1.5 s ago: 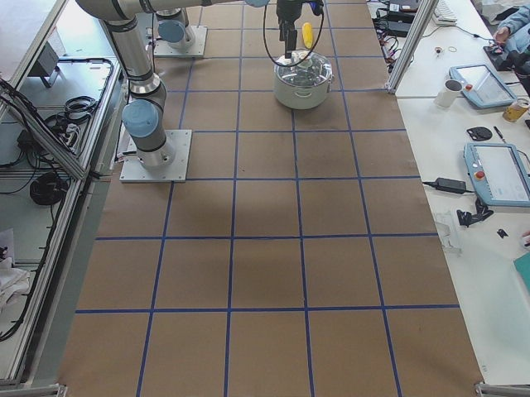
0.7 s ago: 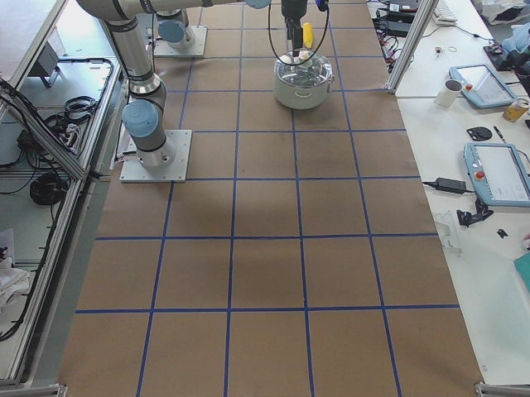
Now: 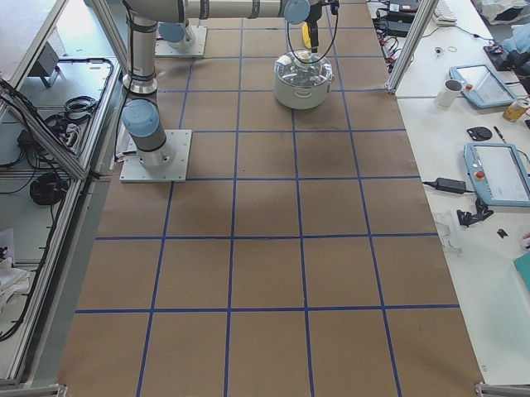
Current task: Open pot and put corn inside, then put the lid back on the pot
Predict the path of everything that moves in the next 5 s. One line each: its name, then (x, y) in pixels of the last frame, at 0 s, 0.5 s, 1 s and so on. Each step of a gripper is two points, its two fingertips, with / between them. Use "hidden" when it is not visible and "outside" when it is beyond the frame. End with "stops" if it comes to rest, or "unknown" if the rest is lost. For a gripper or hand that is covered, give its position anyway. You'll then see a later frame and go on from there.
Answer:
glass pot lid: (303, 69) (303, 69) (303, 69) (303, 68) (305, 65) (308, 65) (312, 74) (313, 103) (313, 120) (313, 125) (313, 128)
robot's left gripper: outside outside (300, 6)/(317, 9) (303, 18)/(320, 20) (301, 25)/(318, 28) (300, 30)/(316, 33) (300, 33)/(315, 37) (301, 37)/(311, 39) (305, 24)/(313, 25) (308, 13)/(316, 13) (312, 24)/(320, 24)
robot's right gripper: (312, 39)/(314, 53) (310, 46)/(311, 59) (308, 53)/(309, 65) (307, 57)/(308, 66) (308, 58)/(308, 65) (312, 50)/(312, 57) (319, 60)/(320, 68) (321, 90)/(325, 99) (318, 107)/(323, 116) (318, 112)/(323, 122) (318, 113)/(323, 123)

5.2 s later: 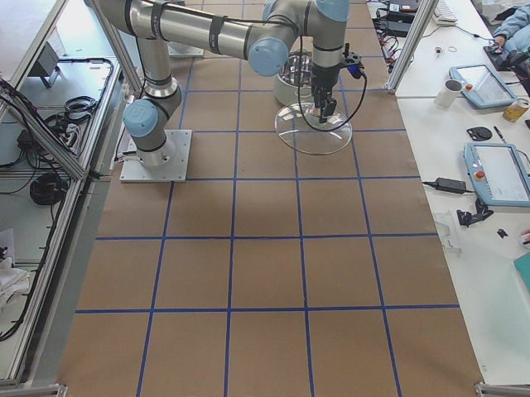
glass pot lid: (313, 128) (312, 128) (311, 128) (311, 128) (311, 128) (314, 108) (318, 86) (316, 75) (311, 69) (306, 64) (305, 65)
yellow corn cob: hidden hidden (307, 64) (308, 70) (308, 76) stops
robot's left gripper: (313, 32)/(320, 32) (308, 52)/(315, 51) (305, 64)/(313, 64) (302, 65)/(313, 65) (301, 59)/(317, 58) (307, 38)/(322, 39) (312, 2)/(324, 7) outside outside outside outside
robot's right gripper: (318, 113)/(323, 123) (317, 114)/(322, 123) (317, 114)/(322, 123) (317, 113)/(322, 123) (317, 113)/(322, 122) (324, 101)/(328, 110) (325, 75)/(328, 84) (320, 56)/(322, 64) (313, 53)/(314, 60) (310, 53)/(311, 60) (309, 55)/(310, 62)

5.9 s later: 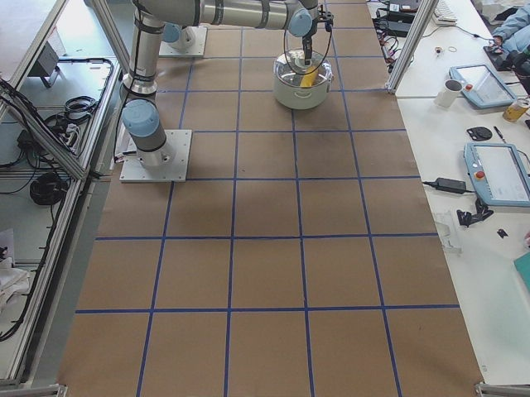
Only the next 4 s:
robot's right gripper: (306, 58)/(307, 65) (307, 58)/(308, 65) (311, 46)/(313, 60) (309, 45)/(314, 58) (300, 49)/(307, 63) (299, 45)/(306, 60) stops

